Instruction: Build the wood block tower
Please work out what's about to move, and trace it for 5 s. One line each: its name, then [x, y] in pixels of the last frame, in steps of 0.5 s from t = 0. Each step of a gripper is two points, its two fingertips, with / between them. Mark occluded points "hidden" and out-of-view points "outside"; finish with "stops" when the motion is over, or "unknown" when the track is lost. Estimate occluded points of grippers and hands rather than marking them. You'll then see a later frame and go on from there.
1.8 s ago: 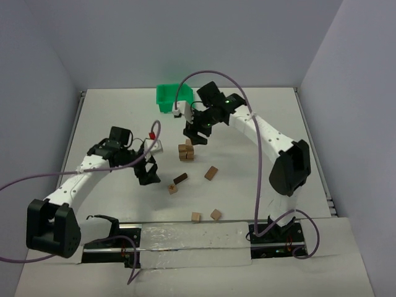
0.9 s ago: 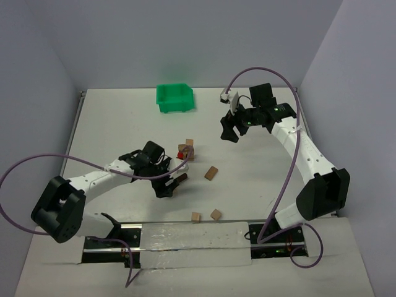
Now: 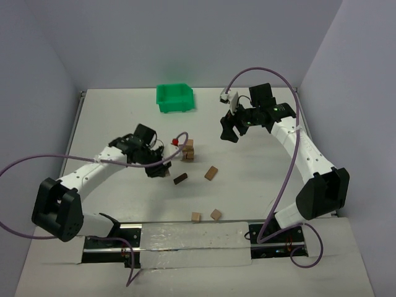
wooden cube with printed mark: [166, 173] [170, 143] [173, 132] [175, 133] [176, 134] [177, 138] [179, 140] [179, 143] stops
robot's left gripper: [164, 170]/[165, 175] [167, 128]/[168, 134] [172, 133]/[172, 138] [172, 130]/[172, 136] [175, 133]/[175, 138] [177, 137]/[177, 142] [178, 138]/[178, 143] [177, 142]/[177, 147] stops
robot's right gripper: [221, 137]/[229, 124] [221, 139]/[229, 127] [217, 138]/[225, 128] [214, 130]/[224, 121] [214, 130]/[223, 121] [214, 133]/[223, 124] stops

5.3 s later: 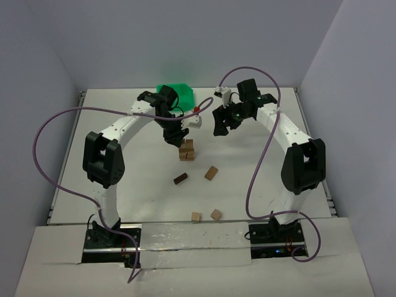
robot's left gripper: [180, 142]/[180, 147] [180, 141]/[180, 148] [180, 136]/[180, 149] [156, 131]/[162, 152] [160, 154]/[167, 172] [173, 166]/[178, 178] [176, 169]/[181, 179] [177, 172]/[181, 181] [180, 180]/[181, 182] [180, 177]/[180, 178] [178, 181]/[178, 182]
robot's right gripper: [214, 134]/[224, 126] [214, 134]/[224, 126] [214, 135]/[223, 126] [222, 136]/[233, 123] [231, 151]/[244, 134] [233, 153]/[246, 135] [234, 152]/[246, 133] [233, 150]/[244, 130] [226, 147]/[234, 127] [219, 161]/[221, 142] [192, 182]/[185, 164]

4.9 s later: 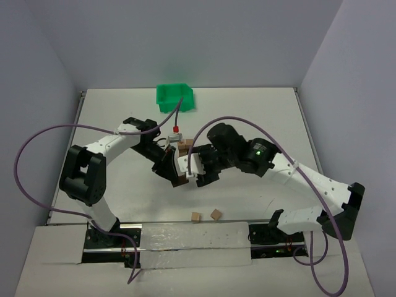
dark brown rectangular block: [180, 181] hidden hidden hidden hidden hidden hidden [191, 148] [183, 147] [183, 144] [183, 142]
robot's left gripper: [179, 181]/[178, 182] [178, 179]/[177, 180] [178, 178]/[178, 179] [178, 178]/[177, 179] [178, 178]/[177, 179] [178, 178]/[177, 178] [178, 176]/[176, 179] [153, 142]/[158, 154] [134, 122]/[146, 133] [133, 117]/[144, 129] [133, 117]/[144, 128]
robot's right gripper: [197, 176]/[191, 158] [187, 185]/[180, 171] [184, 181]/[179, 170] [185, 179]/[181, 170] [185, 179]/[180, 168] [185, 181]/[179, 169] [184, 179]/[180, 171] [196, 154]/[195, 146] [187, 150]/[186, 142] [188, 146]/[188, 138] [187, 145]/[187, 137]

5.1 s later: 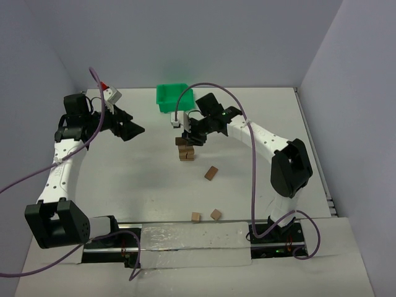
robot's left gripper: [133, 117]/[144, 128] [134, 116]/[145, 127] [135, 116]/[145, 127] [135, 116]/[145, 127] [135, 117]/[145, 127] [135, 116]/[145, 126] [140, 120]/[149, 132] [189, 186]/[187, 204] [198, 206]/[196, 219] stops
robot's right gripper: [187, 144]/[187, 137] [187, 143]/[187, 136] [187, 143]/[187, 136] [188, 144]/[188, 137] [188, 145]/[188, 136] [187, 147]/[188, 132] [202, 137]/[205, 119] [236, 172]/[241, 156] [245, 179]/[252, 164] stops

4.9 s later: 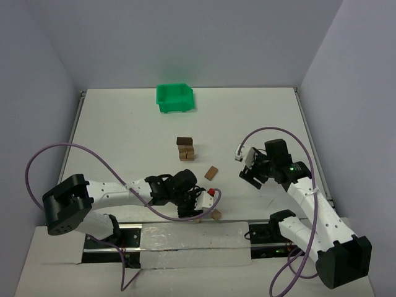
light wooden cube: [196, 217] [196, 217] [196, 217] [196, 217] [196, 217] [186, 192] [169, 152] [167, 137] [175, 136] [178, 133] [179, 137]
robot's left gripper: [198, 206]/[196, 218] [192, 208]/[189, 223] [193, 207]/[191, 220] [195, 208]/[194, 220] [197, 210]/[196, 217] [188, 191]/[187, 198] [162, 140]/[163, 147] [166, 132]/[166, 138] [175, 132]/[175, 138] [178, 130]/[177, 136] [179, 133]/[179, 138]
robot's right gripper: [247, 180]/[254, 165] [246, 181]/[253, 166] [245, 181]/[252, 166] [245, 181]/[252, 166] [246, 180]/[253, 165] [245, 180]/[252, 166] [243, 179]/[250, 165] [238, 174]/[245, 161] [237, 173]/[244, 160] [236, 171]/[243, 158] [235, 170]/[242, 158]

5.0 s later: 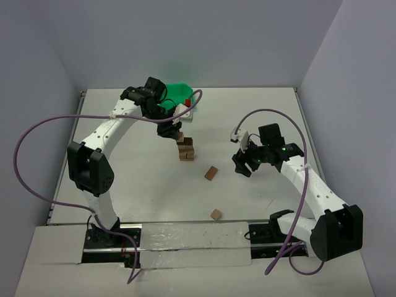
light wooden cube: [216, 215] [216, 215] [216, 215] [216, 215] [216, 215] [216, 215] [216, 215] hidden hidden hidden [207, 156]
robot's left gripper: [179, 133]/[179, 139] [180, 132]/[179, 138] [180, 133]/[180, 138] [180, 133]/[180, 138] [180, 132]/[179, 140] [181, 126]/[181, 139] [153, 106]/[158, 125] [158, 126]/[162, 143] [159, 128]/[162, 145] [159, 129]/[163, 146] [158, 126]/[162, 141]
robot's right gripper: [235, 171]/[243, 158] [235, 171]/[242, 158] [235, 171]/[242, 158] [235, 171]/[242, 158] [235, 170]/[242, 157] [235, 169]/[242, 156] [227, 196]/[226, 179] [221, 214]/[213, 200] [221, 220]/[211, 208] [217, 214]/[213, 207] [208, 152]/[208, 144]

